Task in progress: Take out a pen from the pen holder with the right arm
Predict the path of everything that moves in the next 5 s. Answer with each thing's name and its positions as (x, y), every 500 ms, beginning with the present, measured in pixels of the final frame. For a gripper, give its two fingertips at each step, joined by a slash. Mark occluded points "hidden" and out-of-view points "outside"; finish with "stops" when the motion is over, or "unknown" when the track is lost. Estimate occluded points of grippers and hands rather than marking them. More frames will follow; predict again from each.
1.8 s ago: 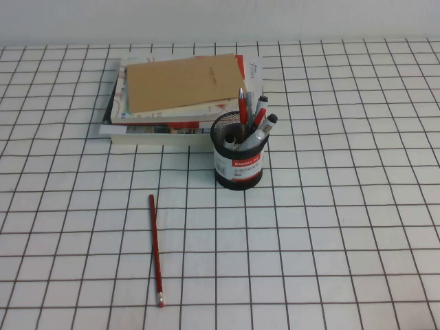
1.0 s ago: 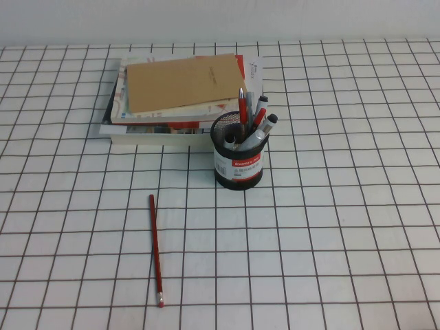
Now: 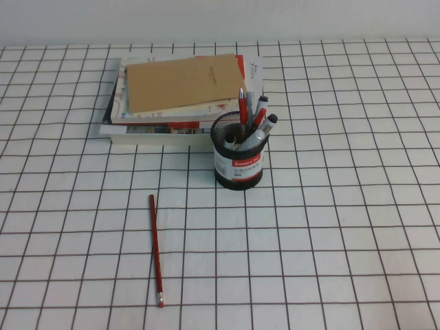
black robot gripper: outside outside outside (346, 183)/(350, 170) (247, 178)/(261, 167) (225, 166)/(254, 153) (218, 158)/(247, 146) (214, 144)/(238, 135) (215, 137)/(235, 129) (213, 127)/(230, 119) (206, 110)/(223, 101)

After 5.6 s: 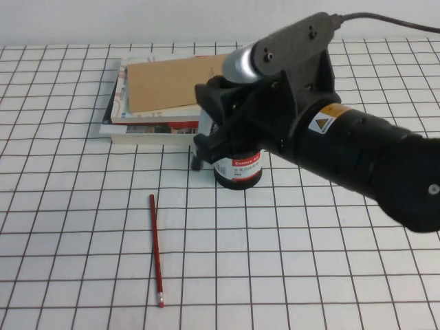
white marker with black cap: (204, 128) (194, 190) (183, 252) (180, 252) (178, 251) stops
black robot gripper: (198, 89)/(214, 79) (183, 149)/(199, 142) (167, 209)/(184, 206) (163, 211)/(181, 207) (158, 214)/(178, 209) (162, 198)/(183, 192) (200, 135)/(219, 126) (252, 121)/(268, 111) (322, 181)/(336, 172) (393, 242)/(405, 234) outside

